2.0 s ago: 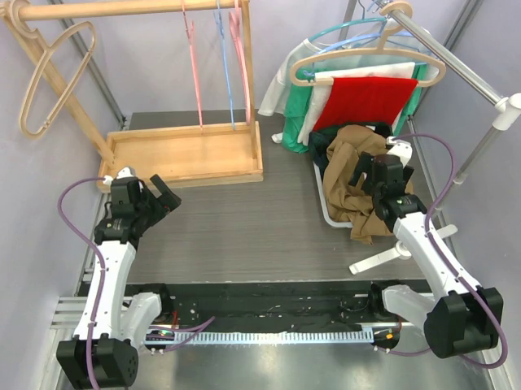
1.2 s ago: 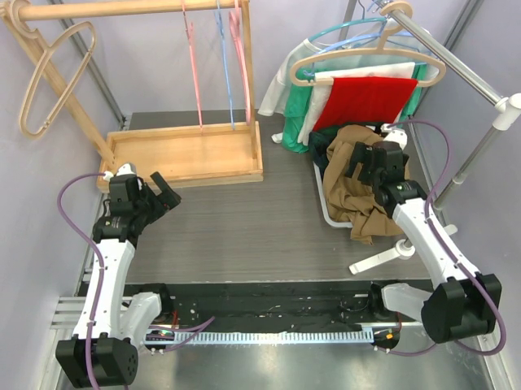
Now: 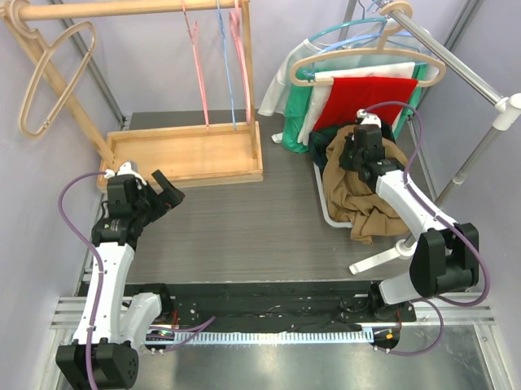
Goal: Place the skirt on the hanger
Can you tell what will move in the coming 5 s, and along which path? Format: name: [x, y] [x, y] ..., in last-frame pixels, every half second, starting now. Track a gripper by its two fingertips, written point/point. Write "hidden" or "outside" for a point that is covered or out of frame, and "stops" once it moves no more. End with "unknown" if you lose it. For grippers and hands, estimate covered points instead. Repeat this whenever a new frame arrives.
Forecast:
tan pleated skirt: [363, 183] [361, 179] [311, 155] [288, 225] [282, 242] [282, 242] [282, 242] [282, 242] [278, 240] [256, 225] [246, 200]
robot's left gripper: [160, 209]/[182, 194] [159, 204]/[182, 189] [159, 196]/[182, 180] [159, 195]/[182, 180] [180, 217]/[199, 202] [201, 231]/[215, 216] [215, 243]/[230, 231] [225, 248]/[228, 246] [217, 229]/[218, 229] [191, 175]/[193, 175] [188, 159]/[190, 159]
robot's right gripper: [342, 159]/[343, 159] [340, 126]/[340, 126] [334, 85]/[334, 84] [266, 194]/[267, 194] [238, 239]/[240, 237] [243, 224]/[262, 214] [271, 219]/[295, 208] [279, 226]/[298, 213] [286, 219]/[286, 219] [275, 171]/[275, 171] [285, 153]/[285, 153]

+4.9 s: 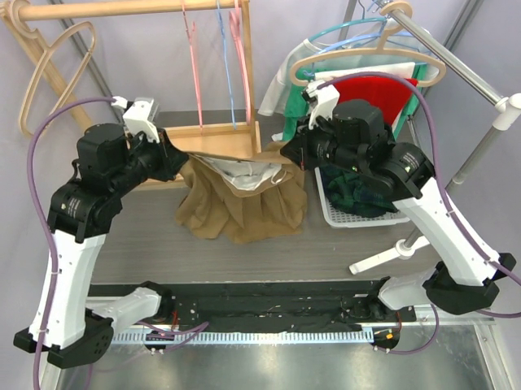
tan pleated skirt: [244, 195] [252, 221] [252, 224] [252, 224] [252, 224] [252, 224] [252, 224] [254, 220] [256, 221] [253, 226] [251, 228]
robot's left gripper: [185, 154]/[187, 154] [210, 223]/[211, 223] [212, 225]/[232, 225] [210, 216]/[232, 211] [220, 205]/[241, 199] [231, 223]/[245, 219] [224, 228]/[225, 228] [204, 197]/[206, 198] [219, 228]/[222, 228] [218, 227]/[232, 225] [227, 238]/[243, 240]
robot's right gripper: [285, 149]/[285, 149] [292, 205]/[292, 205] [287, 207]/[287, 207] [287, 215]/[287, 215] [290, 218]/[290, 218] [290, 218]/[290, 218] [291, 217]/[291, 217] [287, 194]/[287, 194] [286, 206]/[286, 206] [283, 208]/[284, 209] [281, 211]/[282, 211]

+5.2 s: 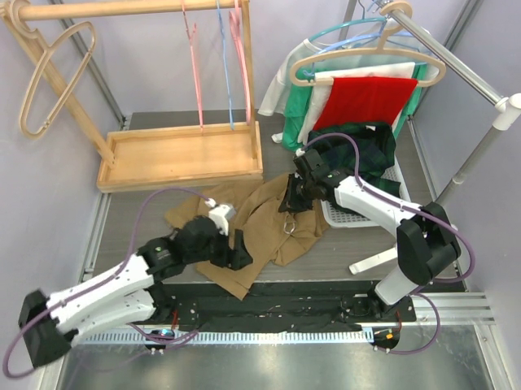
robot's left gripper: [234, 253]/[252, 259] [230, 267]/[253, 282] [241, 268]/[247, 271] [233, 256]/[233, 256] [212, 219]/[212, 219] [230, 233]/[230, 232] [228, 223]/[228, 223] [224, 217]/[224, 217] stops
robot's right gripper: [281, 211]/[282, 212] [281, 212]/[282, 213] [281, 212]/[282, 213] [281, 213]/[283, 213] [277, 193]/[278, 193] [283, 203]/[284, 204] [270, 169]/[285, 171] [266, 87]/[279, 86] [206, 80]/[224, 71] [213, 84]/[234, 77] [217, 78]/[230, 74]

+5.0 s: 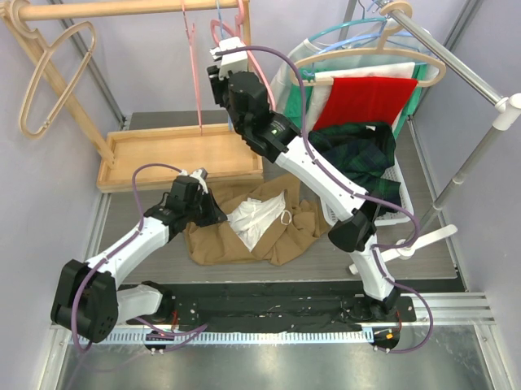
blue wire hanger: [225, 58] [225, 58] [236, 62] [267, 126] [284, 199] [287, 231] [287, 238] [280, 234] [287, 227] [285, 228] [272, 221]
pink wire hanger: [194, 61] [198, 63] [201, 68] stops
robot's left gripper: [224, 217]/[225, 217] [224, 217]/[224, 217] [223, 217]/[224, 217] [221, 217]/[221, 217] [221, 220]/[221, 220] [227, 230]/[227, 230] [224, 228]/[224, 228] [217, 218]/[228, 216] [232, 214]/[241, 213] [256, 233]/[261, 234] [218, 210]/[229, 209]
robot's right gripper: [217, 78]/[230, 74] [224, 75]/[224, 75] [229, 66]/[229, 66] [269, 135]/[269, 135] [299, 207]/[299, 207] [302, 235]/[302, 235] [306, 246]/[306, 246] [290, 239]/[290, 239] [299, 230]/[299, 230] [297, 235]/[297, 235] [278, 225]/[278, 225]

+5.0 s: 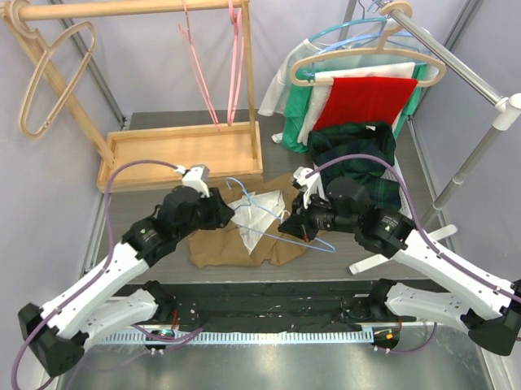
blue wire hanger: [273, 222] [263, 215] [260, 214] [265, 212] [275, 200] [277, 204] [275, 218] [275, 220] [276, 221] [276, 224] [295, 219]
robot's left gripper: [224, 211]/[234, 211] [237, 227]/[245, 227] [253, 224]/[260, 226] [241, 224]/[249, 225] [223, 221]/[240, 221] [225, 188]/[248, 198] [241, 213]/[242, 214] [244, 219]/[244, 219] [245, 220]/[245, 220] [245, 220]/[245, 220] [217, 206]/[239, 221]
robot's right gripper: [280, 227]/[280, 227] [268, 221]/[268, 221] [266, 221]/[266, 221] [269, 219]/[269, 219] [285, 203]/[285, 203] [290, 212]/[290, 212] [290, 219]/[291, 219] [279, 204]/[287, 182] [261, 193]/[265, 172] [250, 204]/[251, 200] [272, 199]/[272, 199]

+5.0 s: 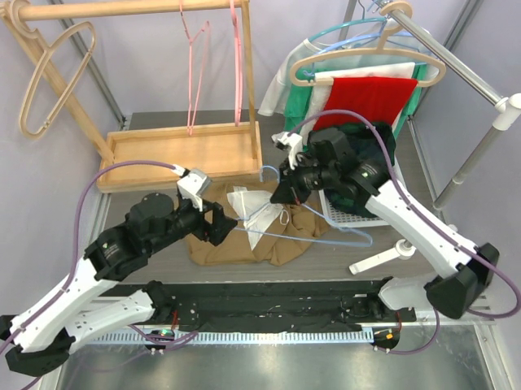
blue wire hanger: [295, 219] [319, 223] [317, 227] [314, 227] [296, 227] [293, 231] [289, 232] [282, 225] [276, 217] [272, 214] [270, 216]
robot's left gripper: [217, 206]/[239, 221] [227, 217]/[252, 219] [222, 208]/[246, 205] [223, 214]/[223, 214] [216, 229]/[216, 229] [212, 235]/[212, 235] [210, 235]/[210, 235] [208, 239]/[208, 239] [206, 241]/[206, 241] [202, 224]/[213, 221] [222, 217]/[231, 217]
robot's right gripper: [272, 199]/[272, 199] [302, 194]/[302, 194] [302, 200]/[303, 200] [300, 201]/[300, 201] [280, 202]/[280, 202] [267, 201]/[267, 201] [275, 212]/[275, 212] [266, 199]/[267, 199] [258, 194]/[258, 194] stops

